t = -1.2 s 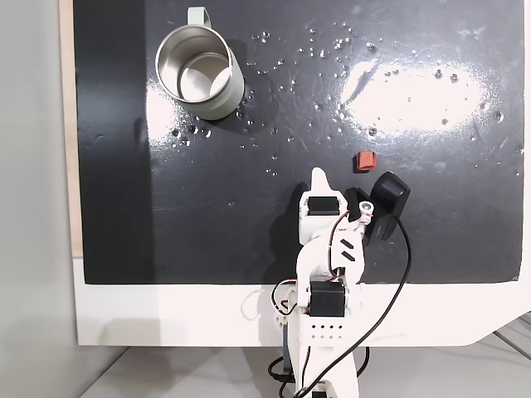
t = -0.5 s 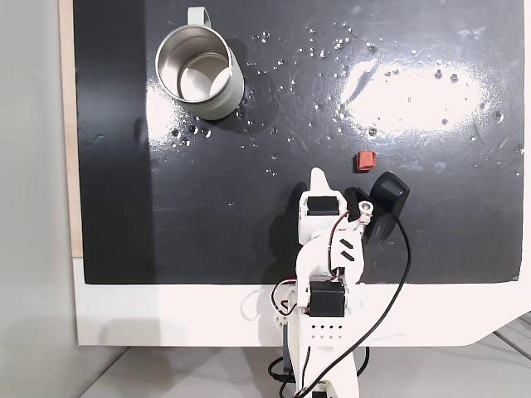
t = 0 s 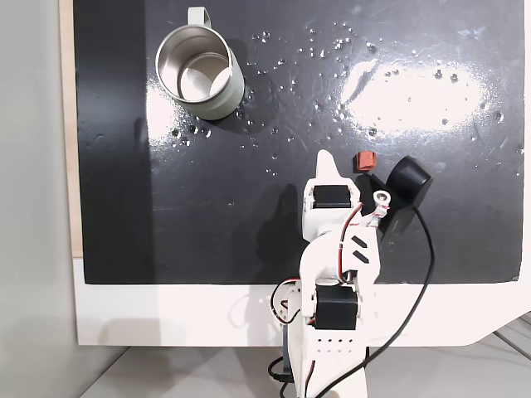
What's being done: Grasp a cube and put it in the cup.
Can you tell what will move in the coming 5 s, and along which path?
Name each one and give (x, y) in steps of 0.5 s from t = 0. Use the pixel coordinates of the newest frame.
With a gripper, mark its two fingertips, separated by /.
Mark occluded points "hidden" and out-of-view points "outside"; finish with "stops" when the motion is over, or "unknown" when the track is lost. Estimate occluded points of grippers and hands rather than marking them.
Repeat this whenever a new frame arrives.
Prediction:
gripper: (327, 152)/(327, 152) (365, 157)/(365, 157) (398, 152)/(398, 152) (382, 157)/(382, 157) (379, 164)/(378, 156) (381, 170)/(379, 140) (377, 175)/(374, 147) (374, 174)/(371, 148) (370, 168)/(367, 144) (370, 168)/(368, 156) (366, 161)/(364, 148)

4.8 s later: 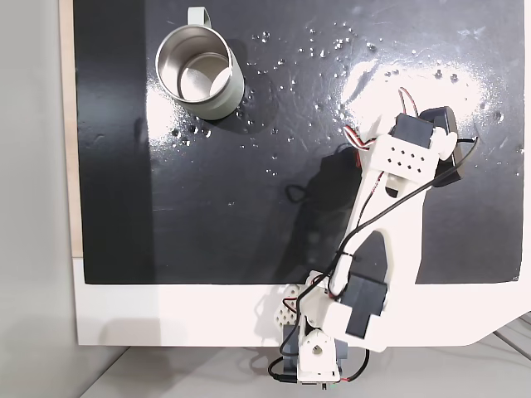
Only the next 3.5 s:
gripper: (368, 163)/(366, 152) (367, 152)/(365, 138) (363, 124)/(361, 109) (312, 97)/(310, 82) (266, 71)/(262, 55) (209, 74)/(202, 61) (204, 73)/(190, 43) (211, 71)/(195, 34)

